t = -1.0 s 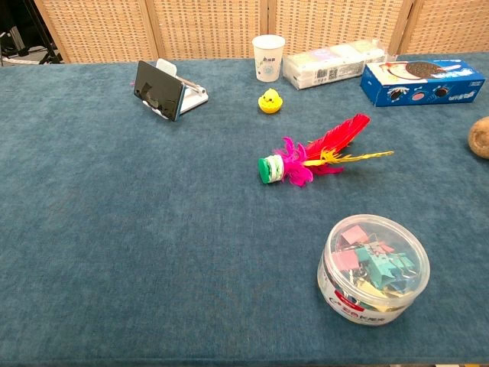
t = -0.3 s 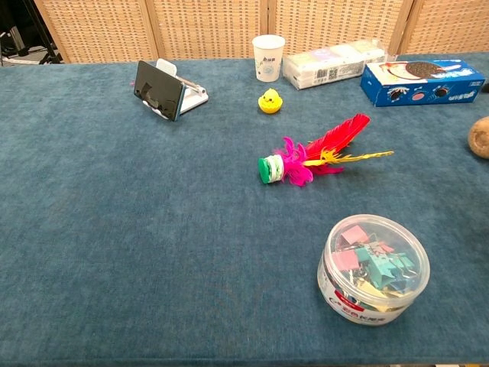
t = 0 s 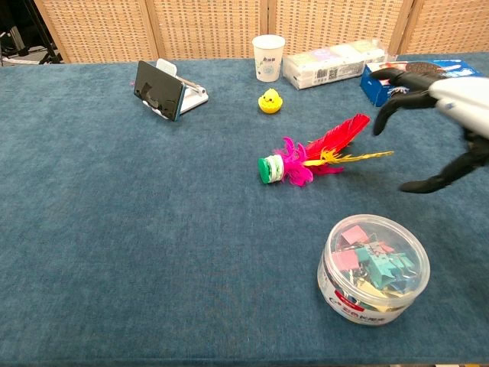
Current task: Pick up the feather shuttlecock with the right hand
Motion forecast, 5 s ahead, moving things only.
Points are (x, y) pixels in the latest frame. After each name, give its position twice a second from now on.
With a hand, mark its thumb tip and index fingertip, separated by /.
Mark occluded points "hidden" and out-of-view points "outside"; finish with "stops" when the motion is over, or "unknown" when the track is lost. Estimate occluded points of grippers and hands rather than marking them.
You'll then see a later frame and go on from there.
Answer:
colorful feather shuttlecock: (317, 154) (317, 154) (317, 154) (317, 155) (322, 149) (348, 130) (365, 110) (356, 120) (368, 138) stops
right robot hand: (401, 187)/(376, 133) (360, 174)/(341, 135) (365, 160)/(357, 142) (364, 160)/(364, 152) (364, 141)/(366, 136) (360, 99)/(363, 92) (357, 72)/(361, 64) (352, 87)/(356, 79) (349, 122)/(325, 80) (371, 122)/(330, 31) (398, 85)/(393, 0)

